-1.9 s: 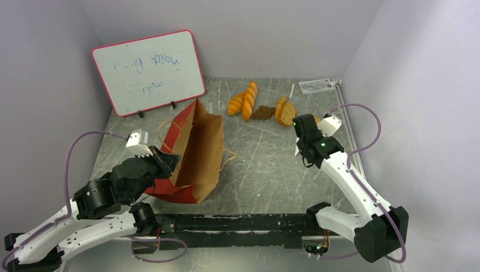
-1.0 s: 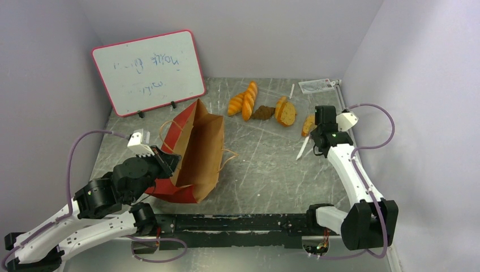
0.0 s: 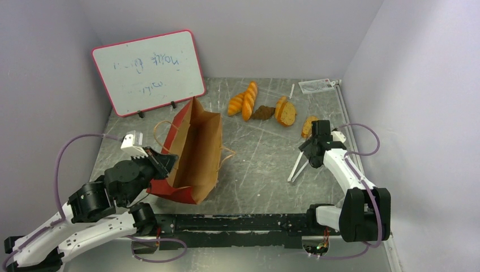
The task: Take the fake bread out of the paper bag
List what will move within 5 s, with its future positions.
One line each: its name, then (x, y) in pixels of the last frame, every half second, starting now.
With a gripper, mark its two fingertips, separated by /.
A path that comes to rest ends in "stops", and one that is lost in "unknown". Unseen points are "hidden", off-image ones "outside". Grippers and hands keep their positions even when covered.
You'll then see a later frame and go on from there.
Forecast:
metal tongs: (303, 159) (303, 159) (304, 159) (305, 155) (306, 155) (308, 149) (295, 140) (282, 131) (278, 138) (279, 140) (281, 142)
round seeded bread slice: (311, 126) (311, 126) (311, 126) (320, 127) (326, 130) (328, 122) (312, 111) (296, 102) (291, 106) stops
robot's right gripper: (303, 151)/(312, 161) (303, 155)/(311, 165) (300, 156)/(309, 166) (301, 158)/(305, 162) (304, 158)/(306, 160) (307, 153)/(308, 154) (296, 142)/(298, 144) (280, 133)/(282, 135) (277, 139)/(280, 142) (276, 139)/(281, 144) (278, 140)/(283, 145)

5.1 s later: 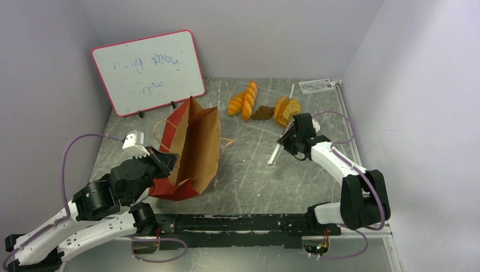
red and brown paper bag: (187, 150) (188, 151) (189, 151) (190, 152) (189, 151) (188, 144) (191, 142) (199, 141) (202, 142) (205, 136) (205, 147)
metal tongs: (281, 143) (285, 145) (287, 146) (289, 146) (290, 141) (282, 137) (254, 151) (246, 160) (247, 165) stops
robot's left gripper: (178, 154)/(178, 154) (179, 154)/(179, 154) (180, 154)/(180, 154) (181, 154)/(181, 154) (180, 154)/(180, 154) (170, 149)/(170, 149) (176, 146)/(176, 146) (185, 145)/(185, 145) (188, 145)/(188, 145) (190, 146)/(190, 146) (189, 151)/(191, 149)
robot's right gripper: (279, 141)/(284, 147) (283, 144)/(288, 150) (284, 147)/(289, 152) (286, 146)/(291, 151) (288, 143)/(293, 148) (278, 136)/(284, 140) (252, 152)/(259, 153) (245, 164)/(252, 163) (245, 170)/(252, 169) (247, 173)/(254, 173) (244, 174)/(255, 173)

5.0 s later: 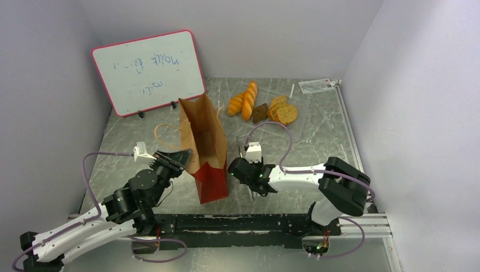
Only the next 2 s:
robot's left gripper: (189, 151)/(191, 149) (184, 145)/(188, 140) (181, 138)/(191, 130) (163, 135)/(175, 125) (130, 104)/(153, 93)
robot's right gripper: (244, 174)/(254, 173) (243, 172)/(256, 171) (240, 168)/(254, 167) (236, 159)/(251, 158) (257, 105)/(274, 109)

